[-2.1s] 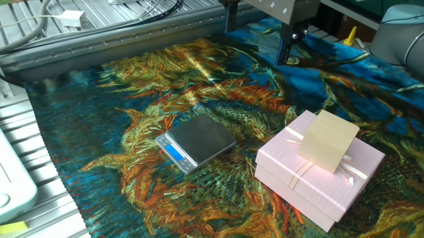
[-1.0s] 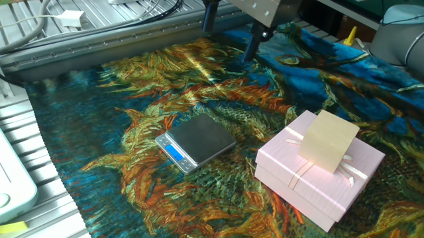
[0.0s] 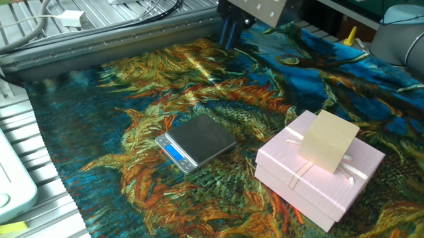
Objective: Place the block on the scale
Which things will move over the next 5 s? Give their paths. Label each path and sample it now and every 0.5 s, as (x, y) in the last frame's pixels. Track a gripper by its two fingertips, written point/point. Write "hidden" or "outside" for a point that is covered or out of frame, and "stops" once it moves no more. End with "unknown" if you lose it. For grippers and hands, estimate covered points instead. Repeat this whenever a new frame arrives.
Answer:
gripper: (229, 40)/(226, 37) (241, 39)/(238, 37) (257, 38)/(253, 36) (273, 50)/(269, 47) (303, 60)/(299, 58) (329, 71)/(324, 68) (345, 80)/(336, 77) (374, 99)/(322, 79) (384, 105)/(318, 75) (390, 103)/(327, 75) (383, 107)/(320, 80)

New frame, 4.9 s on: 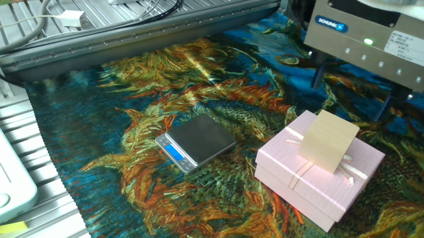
gripper: (384, 107)/(321, 79) (375, 114)/(312, 87) (373, 121)/(311, 94) (371, 128)/(312, 99) (366, 133)/(309, 103) (367, 137)/(310, 107) (366, 139)/(310, 108) (364, 138)/(308, 108) (362, 137)/(307, 107) (361, 137)/(305, 107) (362, 132)/(307, 102)

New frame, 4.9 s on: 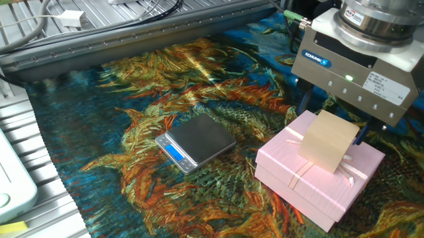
wooden cube block: (329, 141) (329, 141) (329, 141) (329, 141) (329, 141) (329, 141) (329, 141) (329, 141) (329, 141) (326, 142) (318, 140)
gripper: (361, 133)/(306, 103) (370, 132)/(313, 104) (381, 136)/(321, 110) (378, 137)/(319, 109) (374, 136)/(316, 108) (370, 141)/(313, 112) (366, 149)/(310, 120) (360, 155)/(310, 127) (337, 144)/(324, 136) (331, 143)/(327, 140) (321, 140)/(317, 137)

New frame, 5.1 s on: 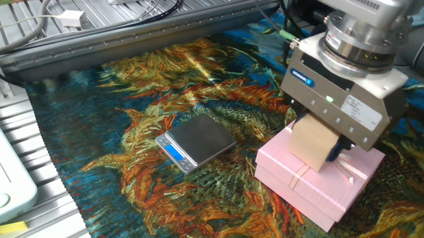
wooden cube block: (316, 139) (311, 128) (304, 110) (283, 93) (264, 83) (241, 85) (223, 94) (215, 104) (212, 108) (217, 106) (224, 107)
gripper: (320, 139)/(316, 136) (316, 127)/(312, 124) (311, 106)/(308, 103) (293, 94)/(289, 91) (265, 81)/(262, 79) (243, 81)/(240, 78) (224, 91)/(221, 88) (215, 103)/(213, 101) (212, 108)/(210, 106) (217, 106)/(215, 103) (224, 108)/(223, 105)

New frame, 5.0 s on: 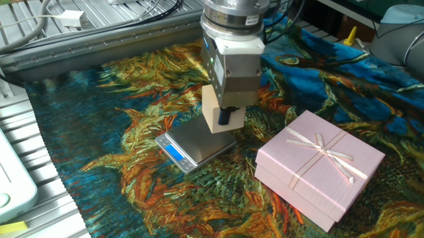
wooden cube block: (224, 107) (219, 108) (213, 109) (203, 110) (197, 111) (191, 116) (192, 119) (195, 124) (196, 126) stops
gripper: (223, 108)/(222, 105) (216, 109)/(216, 106) (211, 112)/(210, 109) (201, 111)/(200, 108) (195, 113)/(193, 110) (190, 117)/(189, 114) (193, 123)/(192, 121) (195, 127)/(194, 124) (195, 128)/(194, 126) (196, 130)/(195, 128) (198, 132)/(197, 129)

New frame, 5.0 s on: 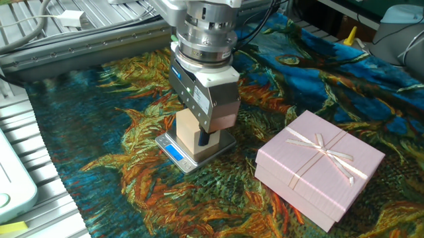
gripper: (198, 131)/(196, 129) (199, 132)/(198, 130) (203, 136)/(193, 126) (204, 138)/(190, 125) (207, 142)/(186, 123) (210, 145)/(181, 120) (211, 140)/(179, 116) (215, 127)/(182, 104) (219, 115)/(189, 95) (218, 101)/(192, 83) (219, 91)/(193, 72)

